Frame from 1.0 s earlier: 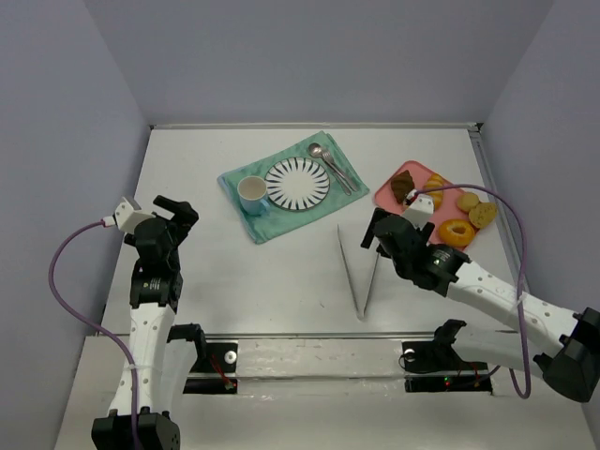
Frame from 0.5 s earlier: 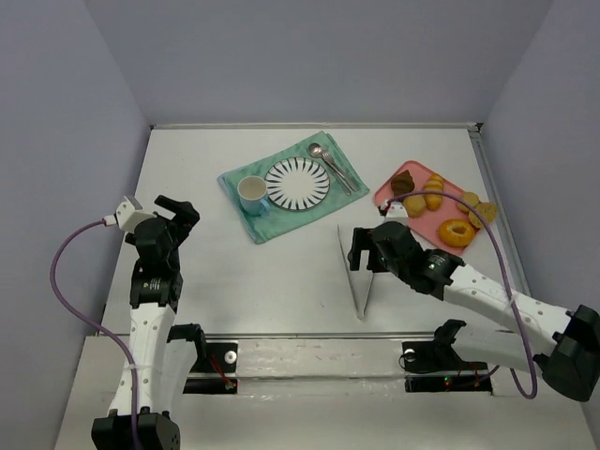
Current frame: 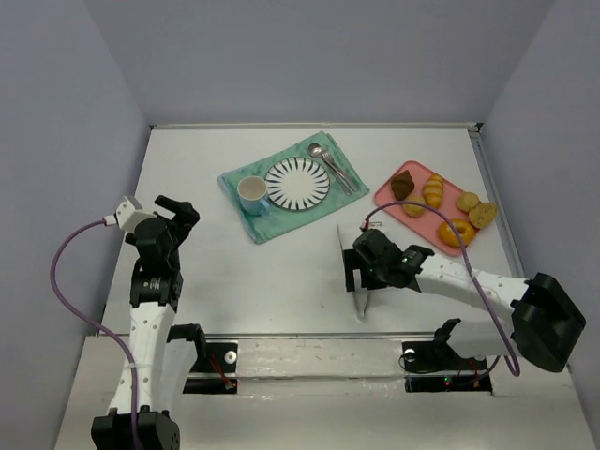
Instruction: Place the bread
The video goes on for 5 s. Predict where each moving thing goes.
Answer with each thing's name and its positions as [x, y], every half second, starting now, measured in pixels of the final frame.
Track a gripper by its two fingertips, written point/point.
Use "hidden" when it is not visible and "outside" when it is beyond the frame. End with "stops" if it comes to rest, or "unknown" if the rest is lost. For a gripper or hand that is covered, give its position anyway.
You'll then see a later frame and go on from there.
metal tongs: [360, 270] [358, 268] [371, 243] [398, 227] [410, 221] [419, 218] [420, 217] [424, 210] [346, 202] [329, 198] [366, 208]
small round bun: [414, 205] [414, 205] [414, 205] hidden hidden [414, 205] [418, 201] [420, 183] [325, 180] [312, 184] [311, 184]
robot's right gripper: [347, 284]/[377, 281] [347, 276]/[369, 275] [366, 257]/[370, 257] [395, 234]/[406, 237] [400, 232]/[418, 238] [408, 226]/[426, 232] [411, 227]/[423, 232] [419, 214]/[429, 218] [348, 207]/[356, 206] [324, 205]/[340, 203] [362, 191]/[379, 192]

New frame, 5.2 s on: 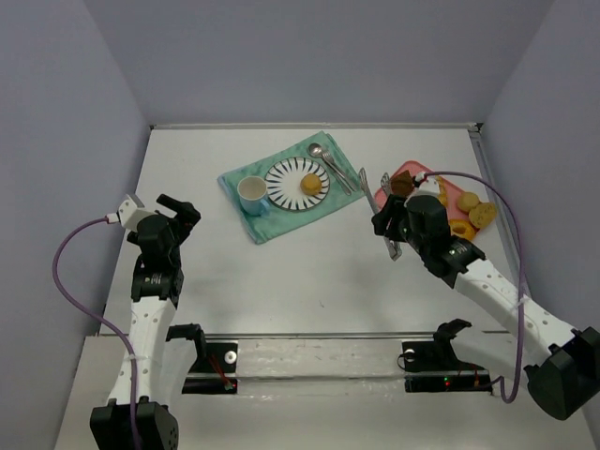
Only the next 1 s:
metal tongs: [383, 213] [376, 267] [367, 268]
robot's right gripper: [373, 217]/[390, 219] [363, 267]/[391, 273] [382, 224]/[409, 234]

